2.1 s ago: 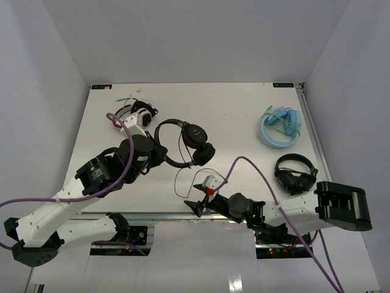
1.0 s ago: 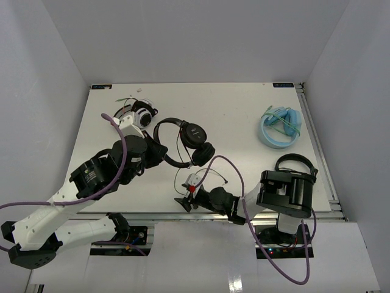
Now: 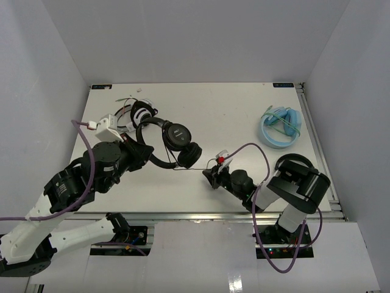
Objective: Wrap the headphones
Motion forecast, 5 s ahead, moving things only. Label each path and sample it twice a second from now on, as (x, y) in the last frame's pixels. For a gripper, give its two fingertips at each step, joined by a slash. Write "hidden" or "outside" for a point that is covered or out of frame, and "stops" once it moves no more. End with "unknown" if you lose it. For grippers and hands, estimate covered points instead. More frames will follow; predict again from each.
black wired headphones: (169, 143) (167, 147) (156, 147) (154, 149) (170, 160) (182, 172) (185, 172) (187, 168) (185, 162) (183, 157) (179, 152)
robot's left gripper: (152, 148)/(153, 147) (146, 152)/(147, 151) (139, 155)/(141, 155) (128, 145)/(129, 145) (157, 162)/(158, 162) (159, 166)/(161, 166) (164, 166)/(166, 167) (166, 164)/(167, 164) (162, 161)/(163, 161) (159, 156)/(160, 156) (153, 154)/(154, 154)
robot's right gripper: (203, 171)/(203, 171) (213, 159)/(213, 159) (220, 145)/(220, 145) (220, 143)/(220, 143) (217, 138)/(217, 138) (213, 115)/(213, 115) (210, 132)/(210, 132) (197, 162)/(197, 162) (188, 184)/(188, 184) (183, 199)/(183, 199) (180, 199)/(180, 199)

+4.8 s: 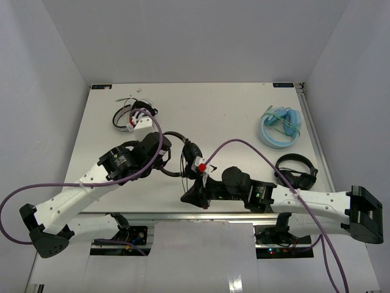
black wired headphones: (180, 155) (176, 147) (174, 145) (173, 146) (176, 162) (180, 168) (185, 168) (185, 164) (186, 159) stops
robot's left gripper: (156, 155)/(157, 155) (151, 152)/(152, 151) (151, 151)/(152, 150) (153, 150)/(154, 149) (159, 161)/(160, 161) (158, 168)/(159, 168) (163, 165)/(164, 166) (161, 157)/(162, 157) (159, 151)/(161, 151) stops
robot's right gripper: (180, 199)/(180, 199) (179, 205)/(179, 204) (182, 202)/(182, 202) (185, 198)/(185, 198) (193, 179)/(193, 179) (209, 154)/(209, 154) (211, 146)/(211, 146) (208, 148)/(208, 148) (202, 142)/(202, 142) (196, 146)/(196, 146) (190, 156)/(190, 156)

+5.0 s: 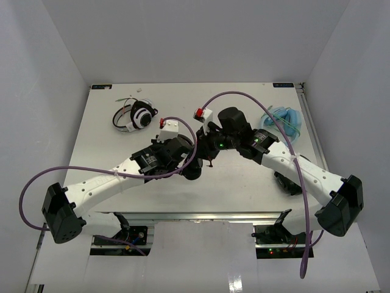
black wired headphones: (185, 157) (185, 157) (184, 155) (183, 154) (183, 152) (182, 152) (182, 152) (181, 152) (183, 153) (185, 156) (164, 150)
robot's left gripper: (158, 151)/(159, 151) (158, 156)/(159, 156) (162, 157)/(163, 157) (161, 157)/(162, 157) (160, 157)/(161, 156) (159, 156)/(160, 156) (159, 157)/(160, 156) (159, 157)/(160, 156) (159, 157)/(160, 157) (164, 160)/(166, 160) (139, 160)/(140, 159)
robot's right gripper: (191, 155)/(191, 155) (189, 161)/(189, 161) (183, 164)/(183, 164) (185, 164)/(187, 163) (186, 166)/(190, 164) (187, 167)/(193, 164) (189, 167)/(194, 164) (191, 167)/(192, 166) (188, 168)/(193, 165) (209, 174)/(219, 168) (221, 174)/(232, 168)

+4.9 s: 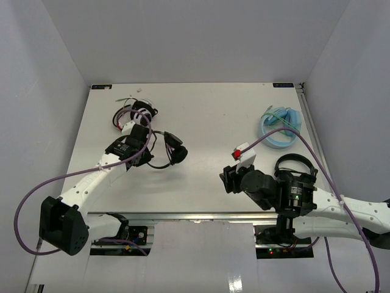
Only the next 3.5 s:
black wired headphones: (167, 150) (141, 150) (129, 157) (129, 157) (129, 157) (129, 157) hidden hidden
robot's left gripper: (144, 159)/(145, 158) (123, 164)/(124, 163) (118, 172)/(118, 172) (117, 175)/(121, 169) (109, 177)/(121, 161) (114, 153)/(126, 139) (155, 160)/(170, 161) (163, 164)/(175, 172)
robot's right gripper: (220, 174)/(231, 168) (221, 175)/(232, 169) (221, 176)/(233, 170) (221, 176)/(233, 170) (221, 176)/(233, 170) (216, 179)/(228, 171) (207, 182)/(224, 170) (217, 172)/(236, 164)

